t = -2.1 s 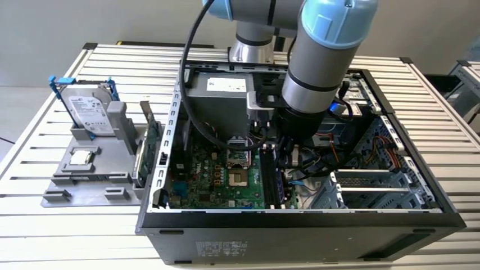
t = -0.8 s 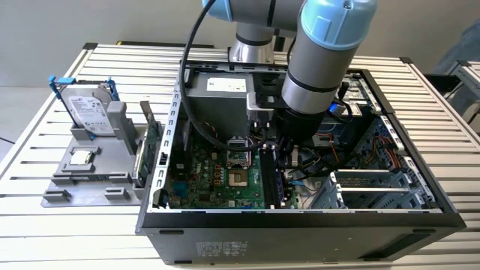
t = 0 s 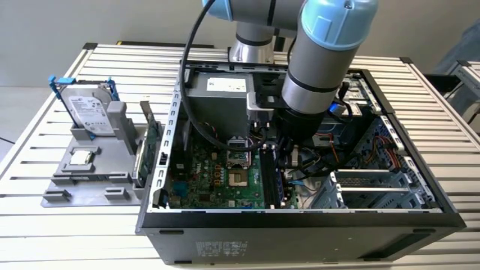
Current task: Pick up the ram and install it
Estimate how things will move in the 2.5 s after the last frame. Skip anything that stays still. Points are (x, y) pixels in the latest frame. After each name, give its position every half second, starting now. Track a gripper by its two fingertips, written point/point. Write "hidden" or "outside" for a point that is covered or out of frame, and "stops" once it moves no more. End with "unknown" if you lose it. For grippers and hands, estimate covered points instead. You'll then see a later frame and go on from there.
gripper: (279, 166)/(279, 166) (281, 161)/(281, 161) (283, 155)/(283, 155) (286, 148)/(286, 148) (288, 143)/(288, 143) (289, 139)/(289, 139)

